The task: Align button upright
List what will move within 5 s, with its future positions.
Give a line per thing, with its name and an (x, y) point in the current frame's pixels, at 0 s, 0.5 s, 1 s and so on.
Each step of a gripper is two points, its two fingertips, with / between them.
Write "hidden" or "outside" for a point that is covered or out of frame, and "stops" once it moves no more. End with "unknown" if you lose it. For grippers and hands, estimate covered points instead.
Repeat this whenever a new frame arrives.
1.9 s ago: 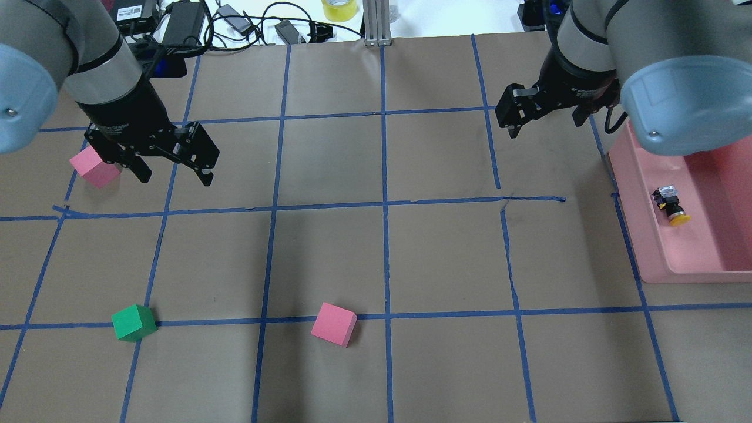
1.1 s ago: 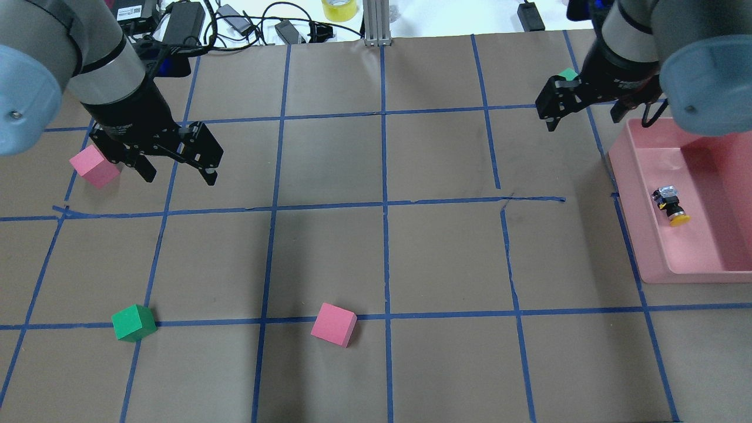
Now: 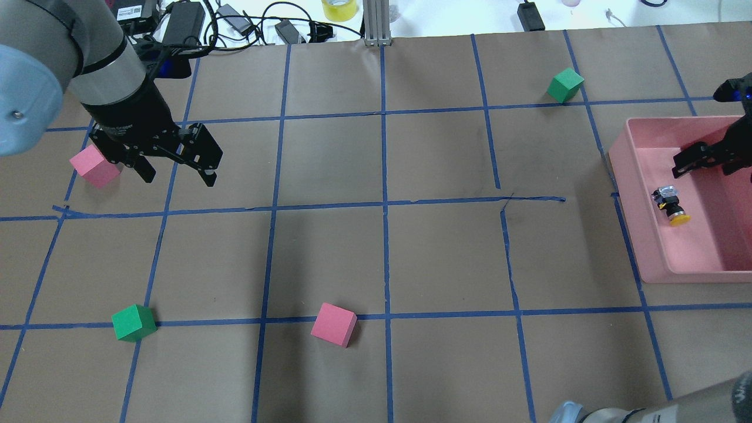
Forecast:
yellow-capped push button: (671, 206) (671, 206) (671, 206) (676, 201) (687, 193) (698, 184) (663, 146) (526, 168) (389, 189) (378, 204) (374, 218)
robot's right gripper: (679, 171)/(726, 169) (665, 187)/(708, 185) (659, 194)/(701, 193) (657, 196)/(698, 195) (667, 195)/(687, 195) (684, 171)/(705, 169) (654, 121)/(675, 116) (485, 125)/(505, 120) (375, 176)/(395, 172) (362, 201)/(379, 197) (362, 211)/(379, 207)

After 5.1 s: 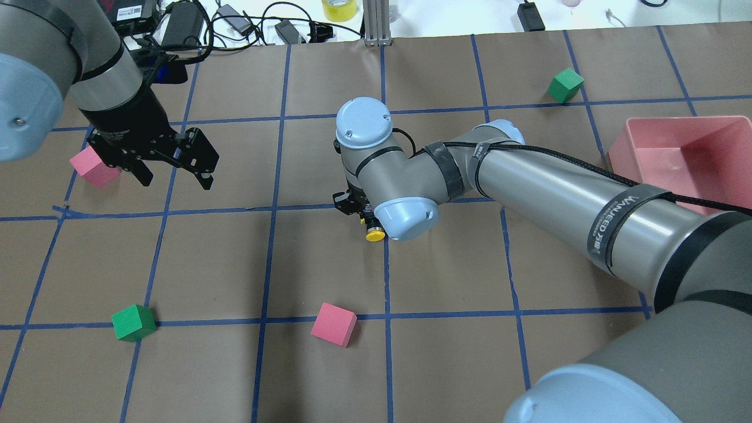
robot's left gripper: (152, 183)/(208, 185) (152, 180)/(208, 183) (160, 179)/(215, 181) (169, 168)/(221, 170) (219, 146)/(267, 145) (259, 156)/(304, 149) (290, 174)/(335, 166) (318, 201)/(362, 192) (339, 222)/(381, 208) (348, 238)/(387, 224) (352, 244)/(388, 231)
robot's right gripper: (363, 213)/(381, 209) (365, 215)/(382, 211) (361, 191)/(398, 184) (423, 148)/(471, 140) (490, 115)/(549, 104) (520, 97)/(585, 87) (528, 97)/(593, 89) stops

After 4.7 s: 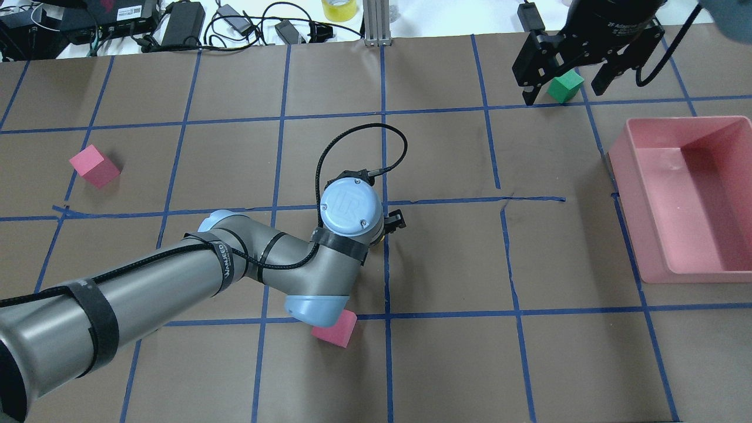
robot's left gripper: (349, 241)/(388, 228) (358, 244)/(387, 234) (371, 234)/(388, 227) (380, 225)/(396, 214) (384, 218)/(394, 203) (392, 201)/(398, 183) (396, 210)/(400, 191) (399, 219)/(402, 201) (403, 211)/(405, 192) (399, 217)/(402, 199) (397, 222)/(400, 204)

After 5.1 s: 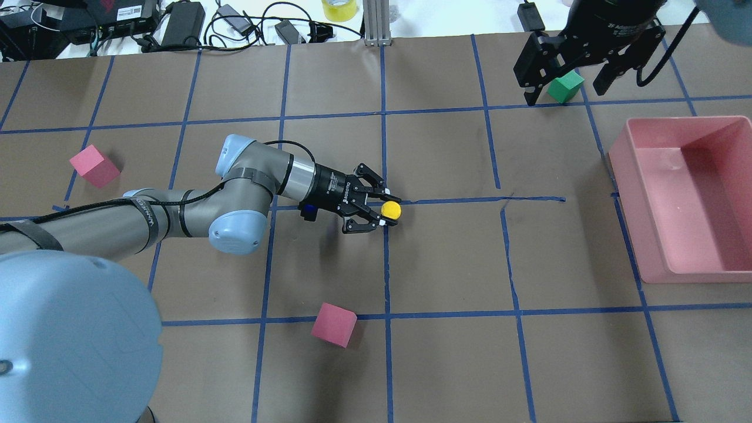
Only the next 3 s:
robot's left gripper: (396, 222)/(399, 204) (389, 218)/(394, 178) (367, 177)/(374, 135) (294, 153)/(317, 114) (214, 148)/(254, 122) (136, 137)/(190, 126) (121, 132)/(179, 121)
robot's right gripper: (531, 100)/(595, 91) (531, 100)/(595, 90) (531, 99)/(595, 90) (530, 100)/(594, 90) (527, 101)/(591, 92) (519, 104)/(582, 98) (487, 111)/(550, 109)

